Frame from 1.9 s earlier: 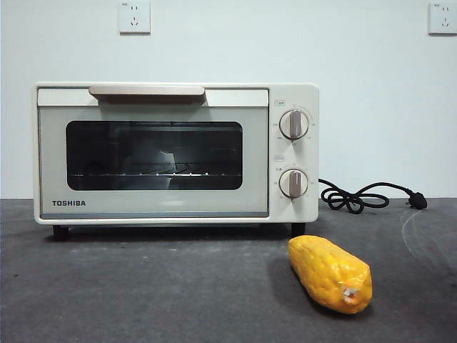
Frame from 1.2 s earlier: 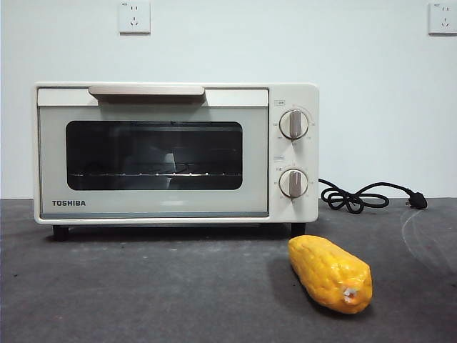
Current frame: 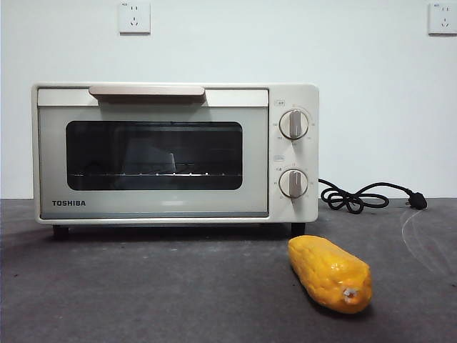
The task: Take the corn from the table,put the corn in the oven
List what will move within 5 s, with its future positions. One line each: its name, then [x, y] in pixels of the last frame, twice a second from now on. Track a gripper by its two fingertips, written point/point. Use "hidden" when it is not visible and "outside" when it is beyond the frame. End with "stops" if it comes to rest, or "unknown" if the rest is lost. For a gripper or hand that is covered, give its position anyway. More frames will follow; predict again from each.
yellow corn cob: [331, 274] [331, 274] [331, 274] [331, 274] [329, 275] [229, 192] hidden hidden hidden hidden hidden
oven door with glass window: [154, 152] [154, 152] [154, 152] [154, 152] [154, 152] [154, 152] [154, 152] [154, 152] [154, 152] [153, 152] [150, 162]
left gripper: outside outside outside outside outside [82, 21]/[86, 17] [91, 35]/[95, 31] [105, 59]/[110, 55] [114, 78]/[118, 73] [112, 87]/[116, 83] [110, 90]/[115, 87]
right gripper: outside outside outside [281, 182]/[362, 206] [301, 253]/[344, 255] [204, 168]/[247, 167] outside outside outside outside outside

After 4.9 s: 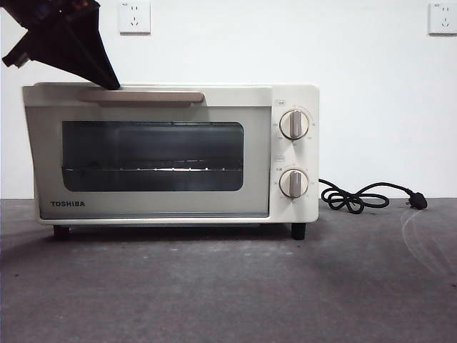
yellow corn cob: hidden hidden hidden hidden [105, 44] [113, 88] [134, 126] [163, 146] [174, 160] [167, 165] [163, 166]
oven door with glass window: [151, 153] [145, 198] [141, 229] stops
left gripper: [114, 90]/[119, 86] [94, 91]/[101, 88] [81, 92]/[89, 89] outside outside outside outside outside outside outside outside
right gripper: outside outside outside outside [96, 39]/[120, 33] [108, 87]/[127, 78] [134, 130]/[147, 118] [164, 150]/[173, 138] [174, 166]/[185, 143] [153, 166]/[174, 125] [102, 138]/[137, 92]

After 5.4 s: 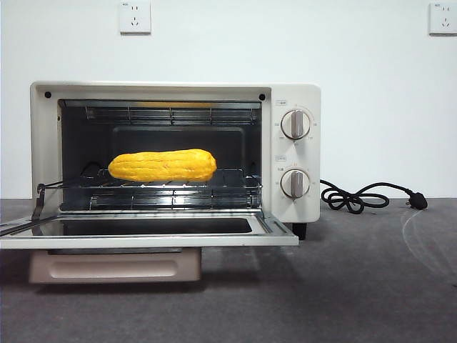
yellow corn cob: [163, 166] [163, 166] [163, 166] [163, 166] [163, 166] [163, 166] [164, 163] [167, 155] [170, 151] [172, 157] [172, 159]
oven door with glass window: [141, 233] [141, 233] [141, 233] [141, 233] [141, 233] [142, 233] [142, 225] [144, 194] [147, 162] [153, 153] [153, 152]
left gripper: outside outside outside outside outside [0, 146]/[1, 144] outside [2, 201]/[6, 197] [18, 160]/[21, 155] [34, 125]/[37, 120] [40, 117]/[43, 112]

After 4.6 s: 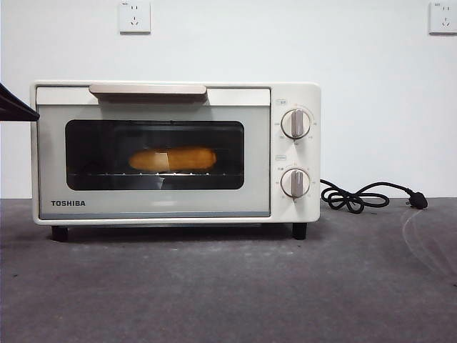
left gripper: [36, 120]/[39, 115] [41, 117]/[43, 112] [32, 123]/[35, 118] [3, 63]/[6, 58] outside outside outside outside outside outside outside

